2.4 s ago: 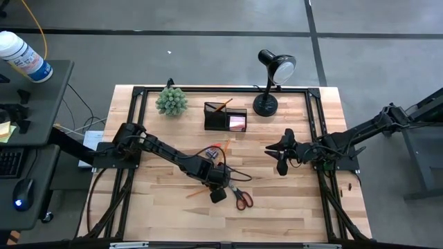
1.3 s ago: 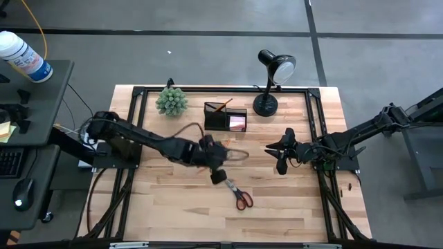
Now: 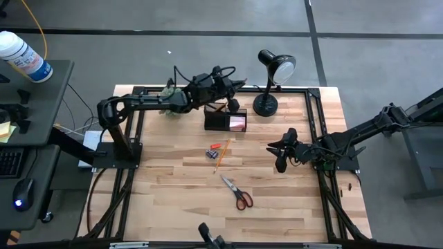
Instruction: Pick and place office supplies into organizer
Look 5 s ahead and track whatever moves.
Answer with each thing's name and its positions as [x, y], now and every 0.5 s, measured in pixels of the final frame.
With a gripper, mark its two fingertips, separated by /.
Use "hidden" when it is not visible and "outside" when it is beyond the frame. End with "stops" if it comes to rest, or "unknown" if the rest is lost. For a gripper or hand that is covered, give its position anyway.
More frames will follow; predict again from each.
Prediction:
orange pencil: [233, 91] [227, 98] [219, 101] [218, 103] [219, 105] stops
robot's left gripper: [244, 82]/[244, 82] [232, 87]/[232, 87] [224, 91]/[224, 91] [221, 93]/[223, 95] [224, 93]/[226, 96] [230, 131]/[230, 131] [219, 171]/[219, 171] [209, 186]/[209, 186] [191, 182]/[191, 182] [185, 166]/[185, 166] [185, 164]/[185, 164]
robot's right gripper: [265, 149]/[267, 146] [267, 146]/[269, 143] [267, 144]/[269, 142] [266, 143]/[267, 140] [266, 143]/[267, 140] [266, 143]/[267, 140] [265, 143]/[267, 141] [253, 169]/[254, 166] [238, 183]/[239, 179] [247, 193]/[250, 191] [243, 197]/[250, 194]

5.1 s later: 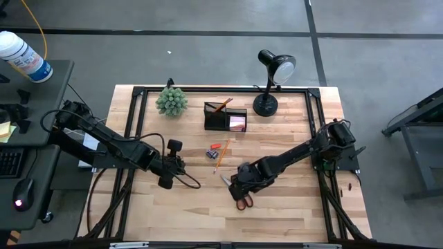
red-handled scissors: [238, 194] [238, 194] [238, 193] [236, 191] [236, 190] [236, 190] [236, 190] [234, 190] [229, 191] [225, 191] [218, 173]
robot's left gripper: [185, 165]/[185, 165] [182, 173]/[182, 174] [185, 177]/[185, 177] [185, 177]/[185, 177] [185, 178]/[185, 178] [185, 178]/[185, 178] [185, 178]/[185, 178] [185, 178]/[185, 178] [186, 177]/[185, 177] [186, 177]/[185, 177] [190, 179]/[190, 179]
robot's right gripper: [242, 195]/[250, 191] [247, 192]/[254, 188] [248, 193]/[255, 190] [246, 197]/[252, 193] [241, 197]/[245, 195] [239, 194]/[243, 191] [243, 195]/[247, 192] [243, 197]/[247, 194] [244, 200]/[244, 199] [237, 195]/[237, 194] [231, 177]/[231, 177]

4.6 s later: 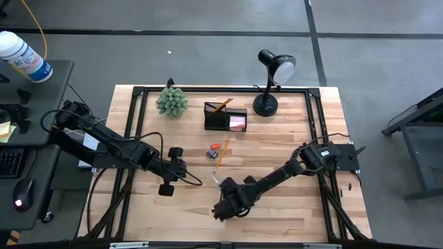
red-handled scissors: [224, 192] [217, 168] [211, 149] [199, 145] [185, 136] [183, 124] [192, 120] [201, 116] [202, 119] stops
robot's left gripper: [186, 177]/[185, 177] [191, 179]/[191, 179] [189, 169]/[189, 169] [184, 160]/[184, 160] [177, 149]/[176, 149] [170, 134]/[170, 135] [169, 133]/[169, 133] [176, 119]/[176, 120] [192, 112]/[191, 117] [204, 113]/[202, 118] [208, 113]/[207, 115]
robot's right gripper: [235, 193]/[235, 193] [231, 171]/[231, 170] [230, 146]/[230, 146] [209, 152]/[209, 152] [196, 138]/[196, 138] [181, 118]/[182, 118] [203, 123]/[203, 123] [209, 122]/[209, 122] [210, 124]/[210, 124] [212, 126]/[212, 126] [214, 126]/[215, 126]

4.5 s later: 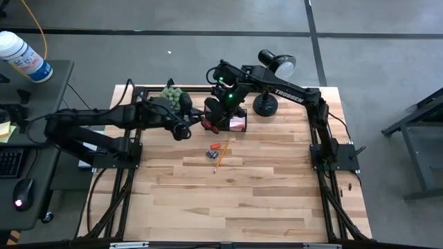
red-handled scissors: [204, 120] [205, 119] [206, 117] [204, 111] [198, 91] [204, 89] [214, 89] [218, 91] [220, 93] stops
robot's left gripper: [204, 113]/[202, 118] [208, 113]/[207, 115] [207, 115]/[207, 115] [206, 109]/[206, 109] [205, 90]/[205, 91] [214, 90]/[214, 90] [221, 94]/[221, 94] [223, 97]/[223, 97] [227, 99]/[227, 100] [227, 99]/[227, 99] [228, 104]/[228, 104]
robot's right gripper: [212, 126]/[212, 126] [214, 126]/[215, 126] [213, 122]/[216, 122] [213, 92]/[218, 93] [213, 58]/[217, 57] [205, 74]/[210, 70] [205, 82]/[211, 77] [221, 106]/[229, 102] stops

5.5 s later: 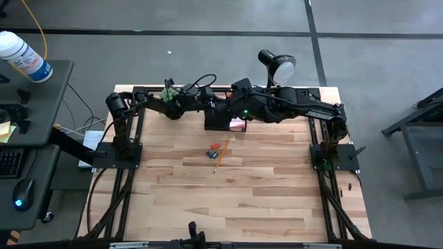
robot's left gripper: [228, 101]/[228, 104] [229, 100]/[229, 101] [228, 100]/[228, 100] [216, 99]/[216, 99] [215, 96]/[216, 99] [215, 106]/[214, 108] [206, 129]/[206, 129] [208, 150]/[208, 150] [198, 164]/[198, 164] [196, 157]/[196, 157] [192, 152]/[192, 152]
robot's right gripper: [221, 104]/[229, 100] [221, 104]/[229, 100] [221, 104]/[229, 100] [214, 112]/[222, 108] [212, 112]/[220, 108] [216, 115]/[223, 110] [228, 125]/[235, 118] [236, 143]/[241, 136] [238, 165]/[239, 157] [231, 148]/[233, 141] [232, 145]/[232, 139]

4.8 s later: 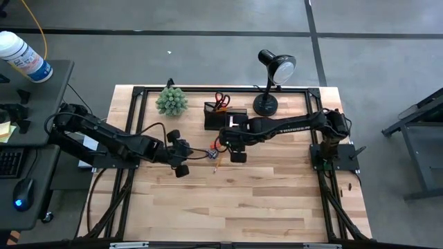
robot's left gripper: [193, 152]/[193, 152] [192, 153]/[192, 153] [201, 156]/[201, 156] [210, 175]/[210, 175] [203, 175]/[203, 176] [213, 171]/[215, 174] [214, 170]/[217, 174] [213, 172]/[216, 175] [214, 169]/[217, 172] [216, 172]/[220, 175] [216, 173]/[219, 176]
robot's right gripper: [232, 142]/[233, 135] [229, 144]/[228, 138] [231, 150]/[228, 144] [232, 150]/[229, 144] [232, 151]/[230, 145] [230, 151]/[229, 145] [230, 151]/[228, 145] [224, 151]/[222, 145] stops

